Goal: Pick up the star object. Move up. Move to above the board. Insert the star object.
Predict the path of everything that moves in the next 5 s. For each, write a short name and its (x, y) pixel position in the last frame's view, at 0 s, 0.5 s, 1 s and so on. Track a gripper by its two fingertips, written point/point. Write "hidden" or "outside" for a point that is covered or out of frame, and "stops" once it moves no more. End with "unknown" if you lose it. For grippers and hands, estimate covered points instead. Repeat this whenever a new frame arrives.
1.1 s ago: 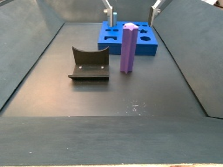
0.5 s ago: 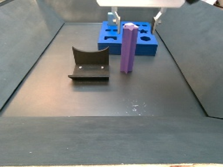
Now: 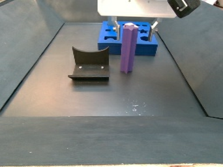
purple star peg: (129, 49) (133, 50) (136, 47) (137, 42) (135, 31) (127, 15) (121, 1) (123, 0) (123, 0) hidden hidden
gripper: (120, 39)/(147, 40) (129, 40)/(141, 40) (130, 39)/(142, 39) (130, 33)/(143, 34) (130, 19)/(144, 20) outside outside outside outside outside outside

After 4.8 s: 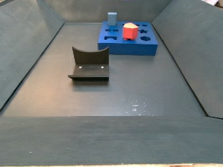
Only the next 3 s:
purple star peg: hidden (140, 7) (144, 11) (146, 14) (145, 14) (148, 14) (149, 14)
gripper: outside outside (141, 2)/(150, 3) (148, 1)/(156, 2) (145, 1)/(153, 3) (147, 3)/(155, 4) (147, 8)/(155, 10)

